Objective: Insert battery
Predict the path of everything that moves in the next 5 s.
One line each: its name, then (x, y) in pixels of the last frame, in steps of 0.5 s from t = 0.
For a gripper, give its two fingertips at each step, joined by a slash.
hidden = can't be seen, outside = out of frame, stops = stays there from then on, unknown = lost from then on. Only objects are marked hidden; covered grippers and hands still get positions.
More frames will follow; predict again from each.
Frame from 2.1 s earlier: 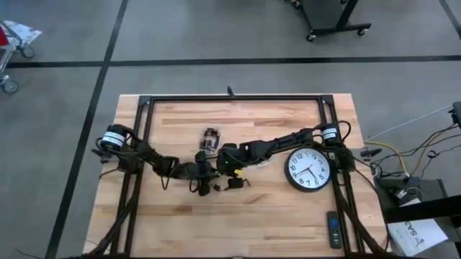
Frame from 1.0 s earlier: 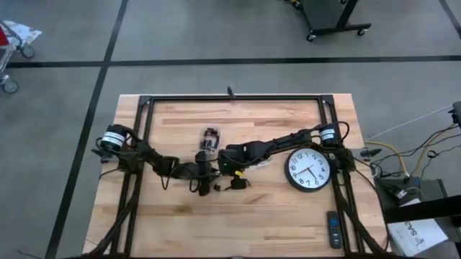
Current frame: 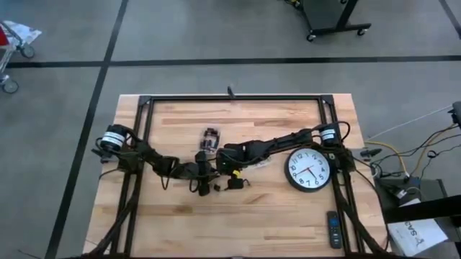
right gripper: (222, 172)/(223, 176) (222, 172)/(223, 176) (221, 172)/(222, 176) (220, 172)/(222, 176) (221, 171)/(222, 176) (222, 171)/(224, 177) (224, 172)/(226, 179) (226, 173)/(228, 180) (229, 173)/(230, 180) (232, 170)/(234, 178) (234, 169)/(235, 176)

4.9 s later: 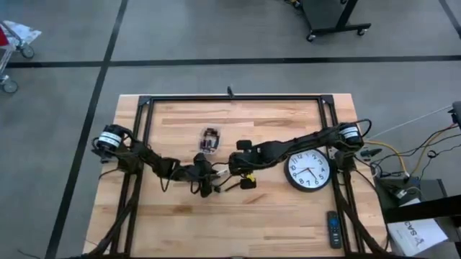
right gripper: (235, 168)/(236, 176) (229, 171)/(232, 177) (225, 172)/(228, 178) (224, 173)/(226, 178) (223, 172)/(225, 177) (223, 172)/(225, 177) (223, 173)/(225, 178) (223, 173)/(225, 178) (223, 174)/(225, 179) (224, 173)/(225, 180) (226, 171)/(228, 179)

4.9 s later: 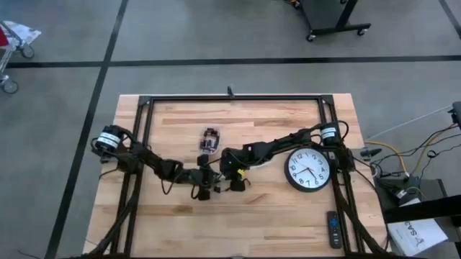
right gripper: (224, 173)/(225, 181) (234, 166)/(236, 174) (245, 160)/(246, 167) (254, 154)/(256, 162) (254, 153)/(257, 158) (252, 154)/(255, 158) (250, 155)/(253, 158) (245, 159)/(246, 162) (233, 168)/(234, 172) (226, 175)/(226, 178) (225, 176)/(225, 179)

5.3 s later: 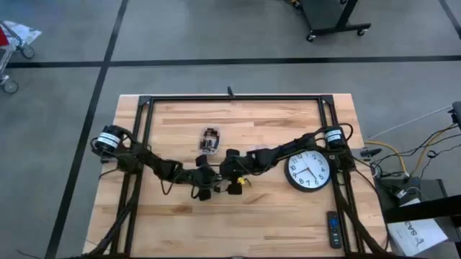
left gripper: (220, 175)/(220, 181) (220, 175)/(220, 181) (220, 175)/(220, 181) (220, 175)/(220, 181) (220, 175)/(220, 181) (219, 174)/(220, 181) (219, 173)/(220, 182) (219, 174)/(220, 183) (220, 178)/(220, 189) (220, 180)/(220, 190) (221, 182)/(223, 193)
right gripper: (225, 176)/(225, 180) (222, 176)/(222, 180) (222, 176)/(222, 180) (221, 176)/(221, 179) (220, 176)/(220, 180) (221, 176)/(221, 180) (225, 175)/(225, 182) (227, 177)/(227, 184) (229, 180)/(228, 187) (233, 179)/(233, 186) (251, 165)/(250, 172)

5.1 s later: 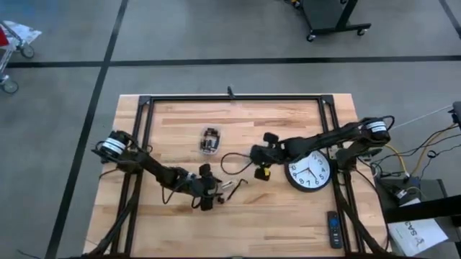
left gripper: (222, 182)/(223, 194) (223, 180)/(224, 191) (223, 180)/(224, 191) (223, 180)/(224, 191) (223, 180)/(224, 191) (223, 180)/(224, 191) (223, 180)/(224, 191) (222, 180)/(223, 191) (218, 180)/(218, 191) (213, 185)/(212, 195) (214, 192)/(212, 201)
right gripper: (255, 161)/(254, 168) (256, 152)/(259, 158) (254, 154)/(257, 159) (254, 156)/(256, 159) (246, 164)/(247, 167) (237, 172)/(238, 176) (231, 181)/(232, 184) (229, 182)/(230, 185) (229, 184)/(230, 187) (229, 188)/(230, 191) (230, 189)/(230, 192)

